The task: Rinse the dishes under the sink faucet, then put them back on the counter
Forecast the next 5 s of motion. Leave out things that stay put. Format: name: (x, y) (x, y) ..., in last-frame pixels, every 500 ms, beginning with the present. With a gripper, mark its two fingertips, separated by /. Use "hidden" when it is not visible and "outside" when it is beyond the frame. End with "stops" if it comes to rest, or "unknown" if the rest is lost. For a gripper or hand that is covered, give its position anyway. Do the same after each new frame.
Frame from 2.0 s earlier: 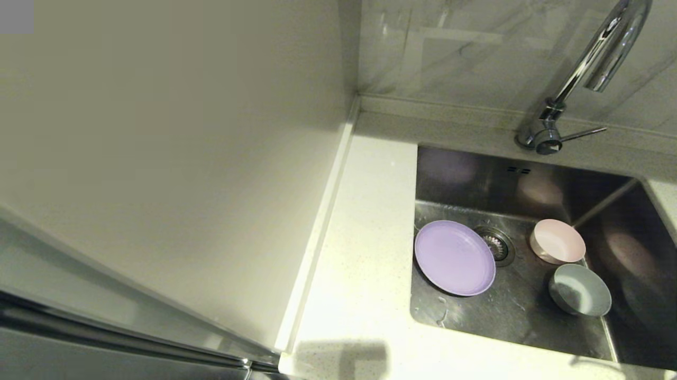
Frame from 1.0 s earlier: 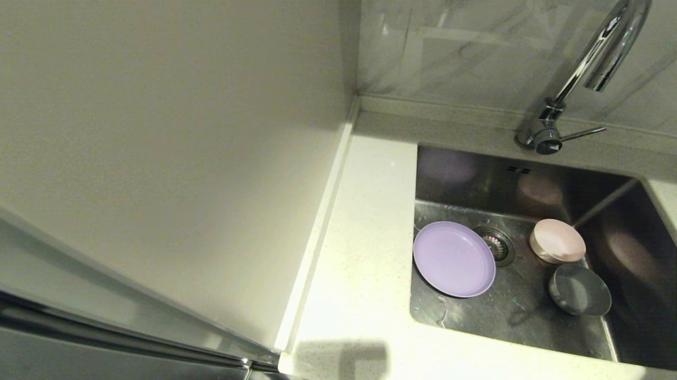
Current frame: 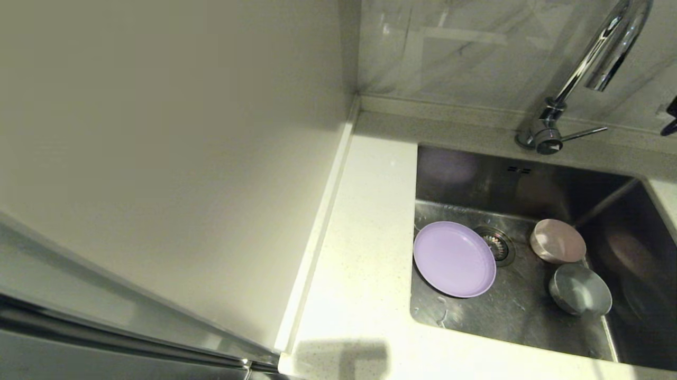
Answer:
robot's right gripper: (660, 115)/(662, 116) (614, 107)/(615, 108) (595, 104)/(596, 105) (589, 113)/(590, 113) (589, 120)/(589, 120) (592, 126)/(592, 126) (597, 123)/(598, 123) (624, 97)/(625, 97) outside outside outside

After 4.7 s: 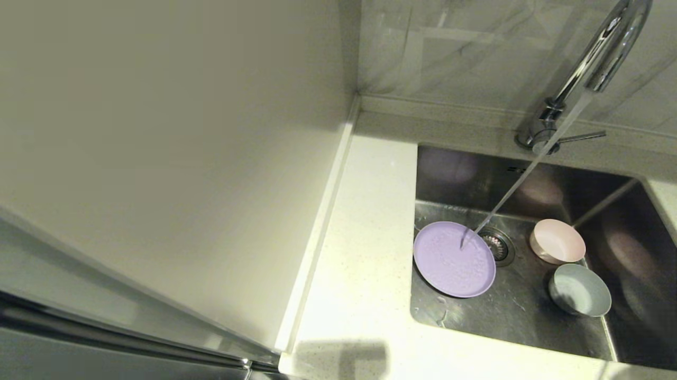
robot's right gripper: outside outside outside outside outside outside outside outside outside outside (648, 160)/(650, 161)

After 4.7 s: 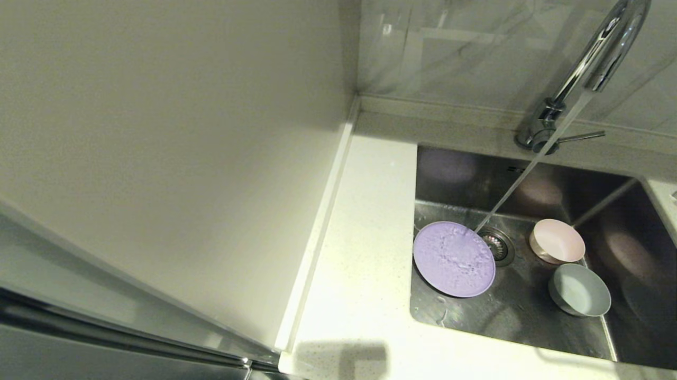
robot's right gripper: (676, 193)/outside (654, 140)/(655, 142) (671, 150)/(672, 151) (653, 139)/(653, 140) (640, 142)/(639, 144) (615, 143)/(615, 144) (598, 139)/(598, 140) (596, 132)/(596, 133) (600, 124)/(600, 125) (600, 113)/(600, 114) (632, 109)/(631, 110)

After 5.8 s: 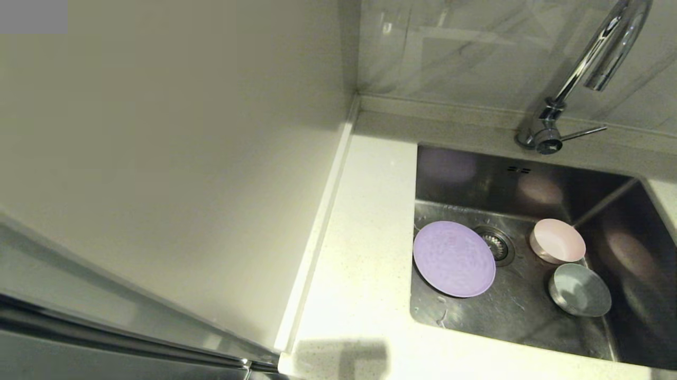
robot's right gripper: outside outside outside outside outside outside (668, 237)/(670, 238) (635, 242)/(636, 242) (629, 256)/(637, 257) (587, 265)/(617, 260) (545, 261)/(575, 245)

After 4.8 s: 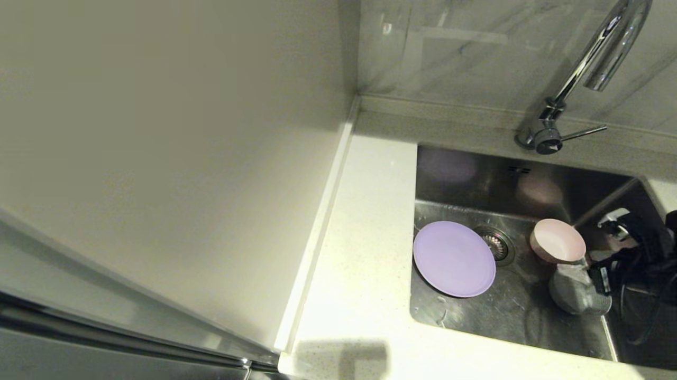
pink bowl: (557, 242) (557, 242) (557, 242) (557, 242) (557, 242) (557, 242) (557, 242) (557, 242) (559, 241) (575, 245) (629, 220)
robot's right gripper: (558, 268)/(589, 256) (540, 252)/(572, 234) (546, 253)/(583, 244) (534, 251)/(569, 245) (521, 259)/(550, 247) (525, 251)/(555, 240) (530, 252)/(562, 241) (531, 258)/(562, 248) (537, 257)/(557, 251) (551, 253)/(552, 253) (586, 223)/(588, 223)

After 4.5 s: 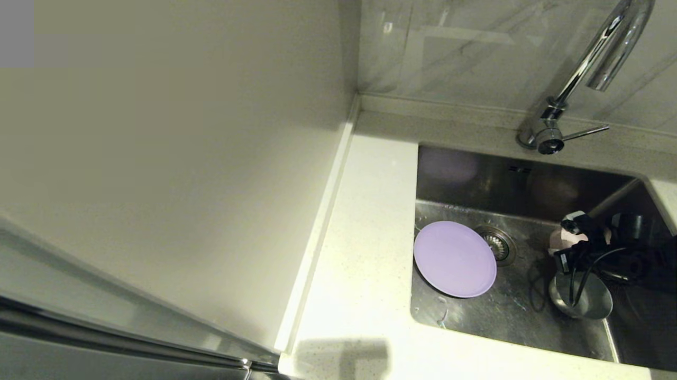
pink bowl: (577, 246) (633, 218) (670, 197) (668, 178) hidden hidden hidden hidden hidden hidden hidden
robot's right gripper: (552, 252)/(553, 252) (590, 220)/(592, 220) (671, 159)/(672, 160) outside outside outside outside outside outside outside outside

